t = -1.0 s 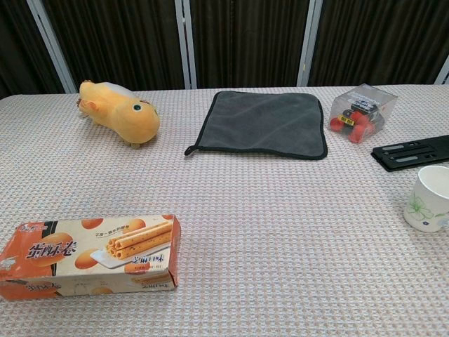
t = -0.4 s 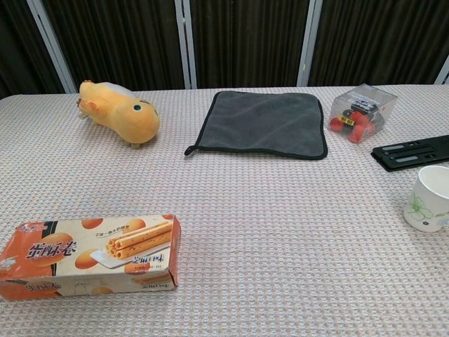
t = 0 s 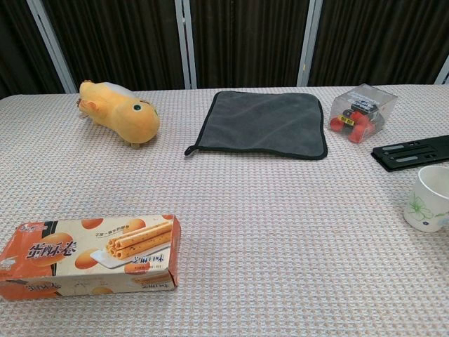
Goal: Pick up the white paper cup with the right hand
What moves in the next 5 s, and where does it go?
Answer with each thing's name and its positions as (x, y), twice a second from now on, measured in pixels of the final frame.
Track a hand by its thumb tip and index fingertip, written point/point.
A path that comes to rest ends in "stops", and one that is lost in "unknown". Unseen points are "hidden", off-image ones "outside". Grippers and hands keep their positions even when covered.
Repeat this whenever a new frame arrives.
white paper cup: (431, 199) (431, 199) (431, 199) (428, 198) (410, 181) (417, 189) (429, 185) (431, 186) (431, 187) (429, 188) (402, 184)
right robot hand: outside (448, 181)/(404, 145) (448, 201)/(410, 164) (441, 212)/(424, 178) (417, 195)/(406, 160) (425, 203)/(415, 171) (445, 185)/(421, 130) (438, 201)/(409, 146) (433, 209)/(411, 167) (428, 208)/(414, 175) (392, 196)/(381, 159)

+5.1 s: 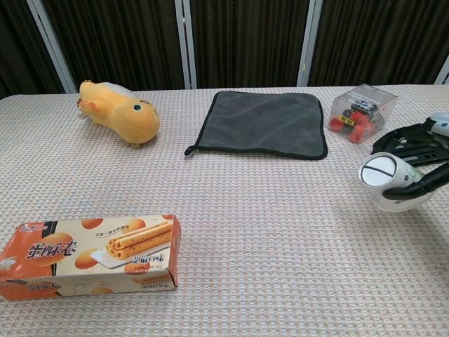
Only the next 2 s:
white paper cup: (396, 183) (405, 180) (420, 187) (430, 194) (431, 196)
right robot hand: (383, 194)/(373, 155) (389, 185)/(372, 154) (407, 192)/(400, 159) (431, 200)/(429, 163) outside

